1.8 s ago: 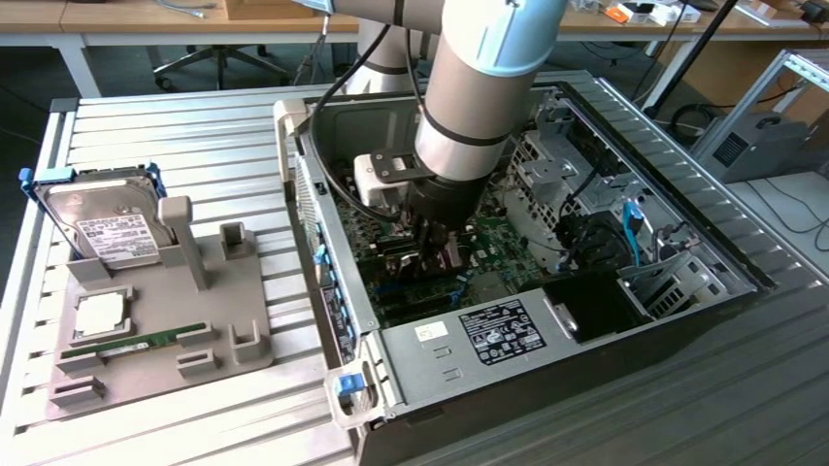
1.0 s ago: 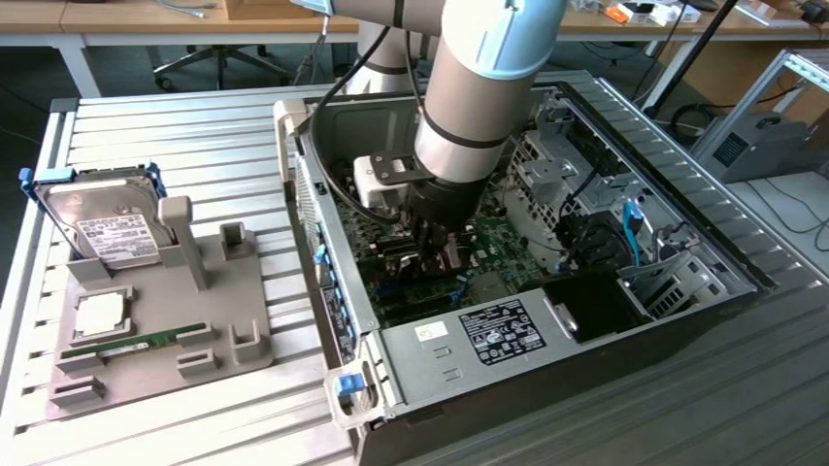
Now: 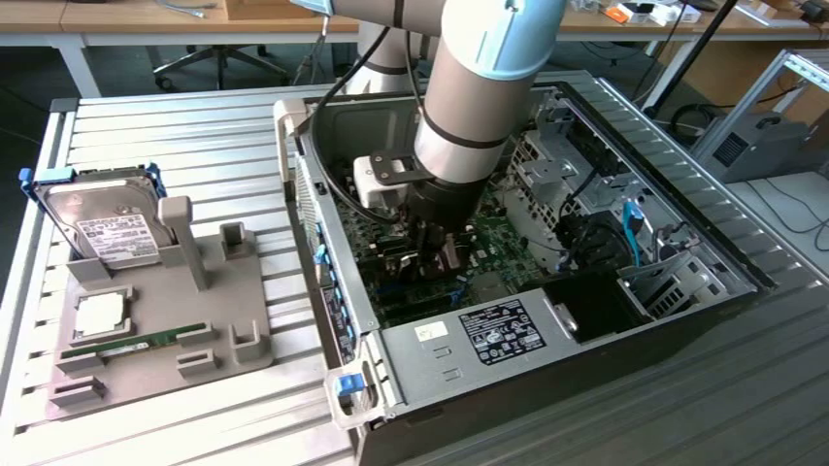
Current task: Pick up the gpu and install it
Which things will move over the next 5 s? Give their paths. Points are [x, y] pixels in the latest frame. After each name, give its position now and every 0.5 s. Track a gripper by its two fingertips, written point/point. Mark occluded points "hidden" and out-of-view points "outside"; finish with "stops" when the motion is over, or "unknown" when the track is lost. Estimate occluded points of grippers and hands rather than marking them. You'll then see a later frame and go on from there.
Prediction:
black robot gripper: [422, 271]/[416, 251] [422, 266]/[416, 246] [422, 261]/[416, 241] [423, 256]/[416, 235] [425, 249]/[418, 229] [426, 243]/[419, 222] [428, 236]/[421, 215] [430, 232]/[422, 211] [430, 230]/[422, 210] stops

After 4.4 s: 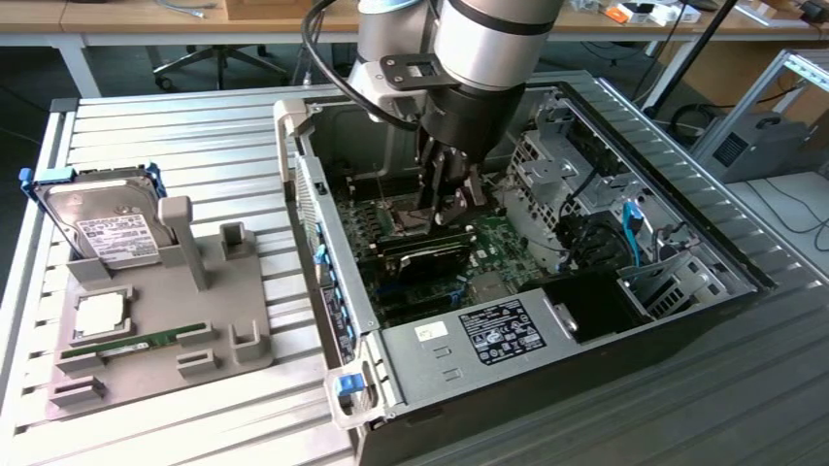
black robot gripper: [430, 230]/[422, 210] [428, 226]/[425, 215] [427, 222]/[426, 218] [427, 222]/[426, 218] [426, 223]/[425, 221] [423, 227]/[422, 224] [420, 230]/[419, 228] [418, 234]/[416, 231] [414, 237]/[413, 234] [410, 241]/[409, 238] [406, 244]/[405, 241]

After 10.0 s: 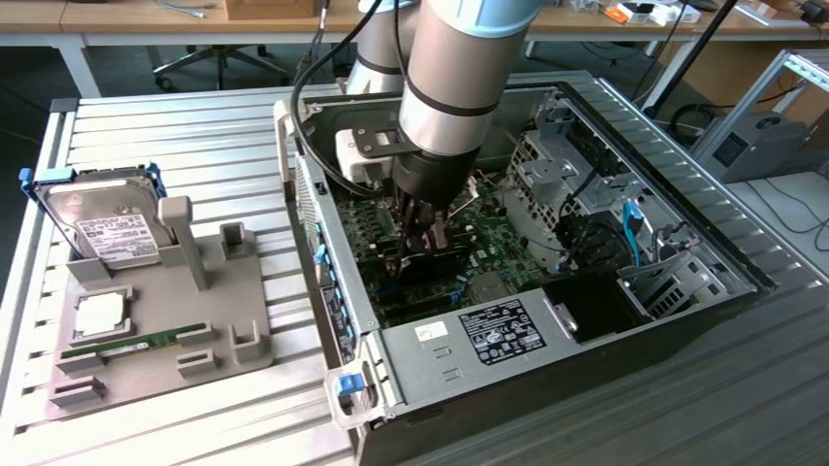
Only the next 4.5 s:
black robot gripper: [399, 258]/[398, 255] [399, 256]/[397, 254] [398, 255]/[397, 252] [398, 254]/[396, 251] [399, 247]/[397, 245] [400, 242]/[399, 240] [402, 238]/[400, 236] [408, 236]/[407, 234] [414, 234]/[413, 232] [420, 233]/[418, 230]

